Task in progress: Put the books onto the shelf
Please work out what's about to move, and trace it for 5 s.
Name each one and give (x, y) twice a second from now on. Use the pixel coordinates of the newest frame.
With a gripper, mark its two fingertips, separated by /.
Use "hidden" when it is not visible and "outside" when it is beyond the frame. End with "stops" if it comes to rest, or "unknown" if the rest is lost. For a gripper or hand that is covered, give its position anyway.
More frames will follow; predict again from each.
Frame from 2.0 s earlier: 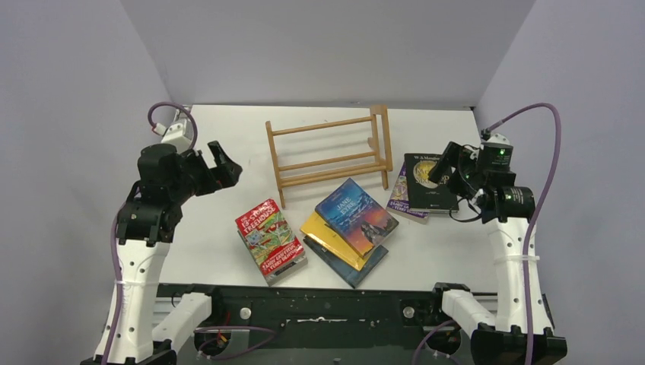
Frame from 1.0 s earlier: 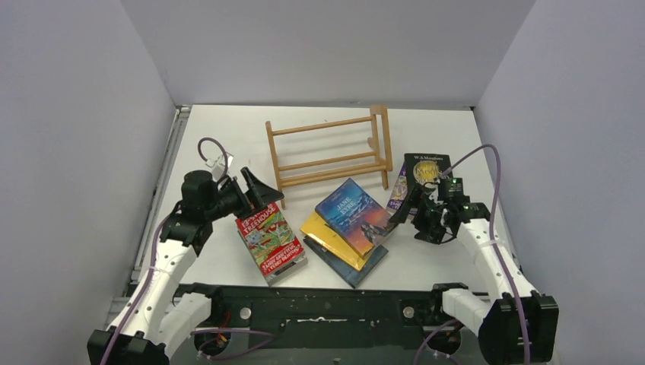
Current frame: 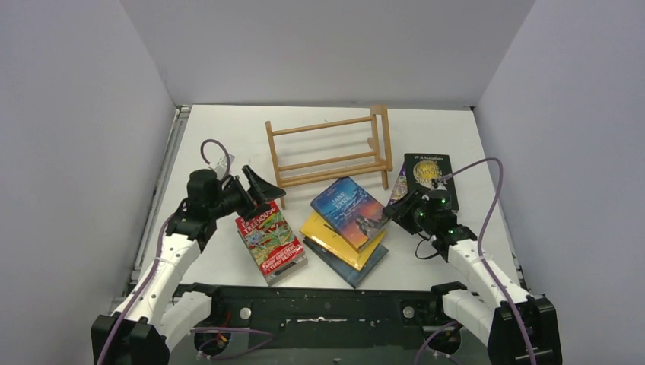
blue sunset-cover book: (352, 213) (352, 213) (352, 213) (354, 212) (361, 210) (364, 202) (363, 187) (361, 178) (328, 172) (290, 168) (274, 165)
robot's left gripper: (271, 206)/(285, 192) (275, 208)/(288, 192) (277, 209)/(289, 192) (278, 209)/(288, 191) (289, 214)/(298, 195) (312, 220)/(320, 197) (336, 205)/(340, 178) (346, 179)/(346, 172) (319, 168)/(320, 162) (269, 158)/(274, 154) (261, 152)/(268, 151)
robot's right gripper: (384, 210)/(392, 217) (379, 213)/(398, 230) (374, 208)/(385, 225) (383, 210)/(386, 214) (389, 201)/(392, 208) (391, 190)/(393, 197) (388, 172)/(389, 179) (389, 171)/(389, 178) (389, 172)/(396, 193) (398, 177)/(418, 195) (398, 183)/(419, 201)

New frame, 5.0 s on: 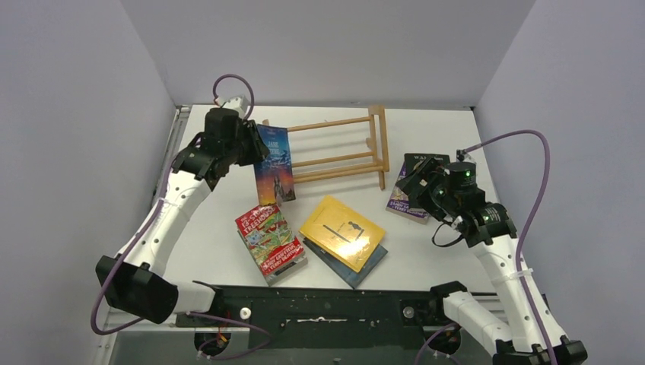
blue sunset-cover book: (273, 164) (268, 155) (268, 135) stops
robot's left gripper: (261, 152)/(267, 151) (255, 142)/(262, 141) (255, 124)/(262, 123) (261, 127)/(268, 127) (262, 121)/(268, 121) (253, 113)/(269, 114) (240, 125)/(265, 123) (218, 197)/(244, 182) (234, 248)/(255, 228) (249, 254)/(262, 237) (259, 245)/(266, 236)
robot's right gripper: (398, 183)/(419, 201) (393, 182)/(415, 199) (392, 181)/(413, 199) (390, 181)/(411, 198) (389, 182)/(410, 199) (388, 182)/(410, 199) (387, 184)/(411, 198) (324, 204)/(353, 202) (277, 230)/(302, 219) (277, 230)/(287, 228) (283, 227)/(298, 226)

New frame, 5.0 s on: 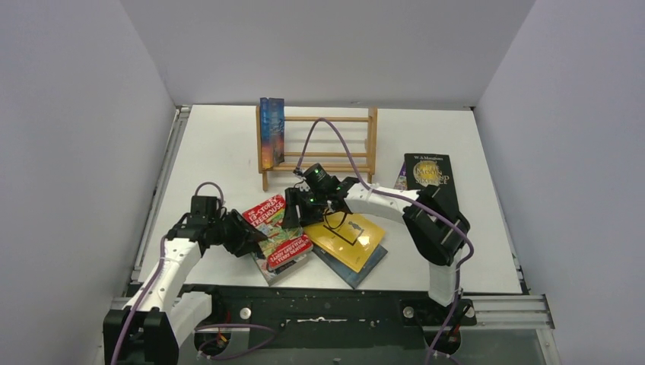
red Treehouse book: (277, 234) (280, 228) (298, 204) (308, 176) (310, 155) (297, 131) (285, 119) (289, 127) (285, 125) (284, 131) (284, 134)
robot's left gripper: (260, 245)/(266, 237) (261, 243)/(267, 234) (265, 228)/(274, 210) (295, 191)/(299, 182) (304, 164)/(304, 163) (284, 133)/(285, 132) (283, 132)/(286, 132) (283, 126)/(287, 126) (280, 128)/(284, 128) (278, 136)/(285, 136) (268, 129)/(277, 129)
robot's right gripper: (283, 227)/(298, 226) (286, 221)/(290, 221) (306, 208)/(310, 208) (314, 173)/(317, 174) (324, 157)/(330, 160) (365, 147)/(386, 153) (391, 155)/(416, 164) (394, 160)/(419, 169) stops

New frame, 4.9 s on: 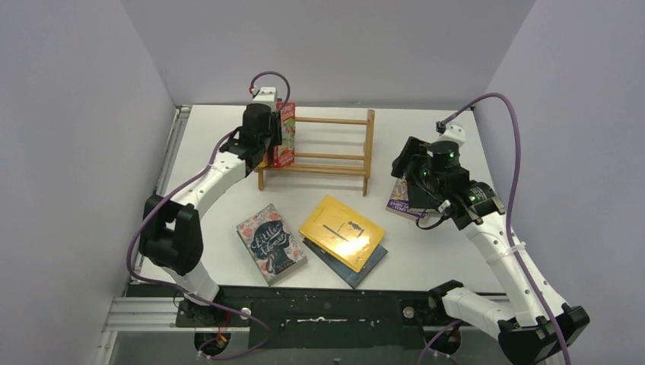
floral Little Women book: (272, 244) (272, 244) (272, 244) (272, 244) (273, 243) (274, 241) (273, 239) (273, 237) (277, 219) (282, 182) (292, 164)
robot's left gripper: (269, 130)/(278, 131) (253, 125)/(271, 123) (238, 212)/(258, 196) (242, 254)/(260, 233) (254, 257)/(263, 246) (258, 257)/(264, 249) (258, 256)/(263, 249) (258, 255)/(262, 248) (239, 227)/(252, 207) (226, 170)/(246, 159) (277, 144)/(294, 136)
robot's right gripper: (395, 163)/(421, 171) (392, 166)/(418, 174) (337, 198)/(365, 194) (274, 229)/(297, 216) (277, 232)/(286, 228) (276, 225)/(284, 223) (276, 223)/(279, 222) (267, 226)/(270, 224) (277, 205)/(280, 204) (299, 147)/(302, 146) (315, 121)/(318, 122)

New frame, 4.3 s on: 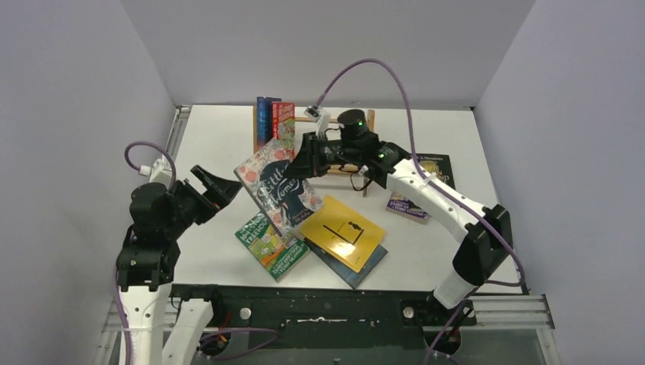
floral Little Women book: (279, 189) (289, 170) (298, 152) (307, 133) (303, 128) (298, 122) (294, 119) (286, 125) (284, 130) (286, 133) (287, 135)
robot's left gripper: (220, 198)/(240, 182) (271, 153)/(288, 145) (292, 130)/(298, 123) (294, 129)/(296, 127) (282, 128)/(287, 127) (290, 115)/(295, 116) (290, 113)/(296, 113) (280, 122)/(285, 123) (280, 125)/(286, 126) (275, 127)/(284, 127) (243, 120)/(265, 114)
robot's right gripper: (285, 173)/(287, 172) (316, 119)/(319, 120) (318, 120)/(320, 121) (323, 124)/(337, 127) (363, 139)/(386, 141) (373, 144)/(398, 147) (377, 147)/(403, 151) (377, 151)/(402, 155) (376, 153)/(401, 157) (376, 153)/(401, 157) (367, 159)/(393, 161)

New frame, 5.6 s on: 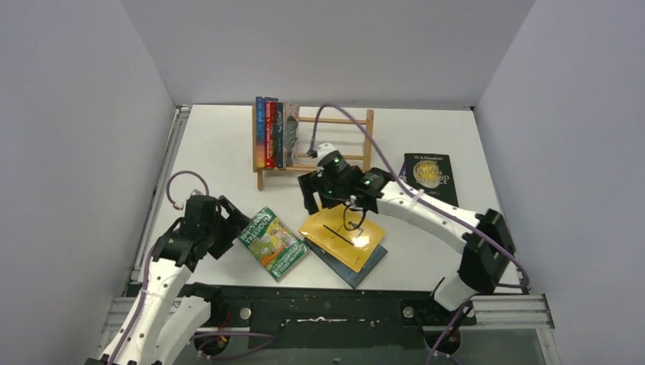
green Treehouse book: (272, 244) (272, 244) (272, 244) (271, 243) (270, 242) (269, 229) (270, 203) (276, 176) (283, 162) (289, 144) (295, 128)
robot's left gripper: (232, 243)/(252, 222) (247, 265)/(260, 246) (253, 256)/(259, 248) (254, 255)/(259, 248) (254, 255)/(259, 249) (247, 251)/(258, 236) (247, 230)/(259, 211) (266, 197)/(269, 188) (274, 169)/(276, 163) (282, 149)/(284, 147) (289, 125)/(295, 126)
robot's right gripper: (306, 206)/(330, 195) (279, 230)/(295, 218) (275, 233)/(285, 227) (275, 228)/(282, 225) (272, 230)/(278, 225) (273, 222)/(275, 221) (281, 183)/(284, 182) (286, 164)/(288, 164) (299, 151)/(301, 151) (311, 146)/(329, 147) (356, 138)/(380, 140)

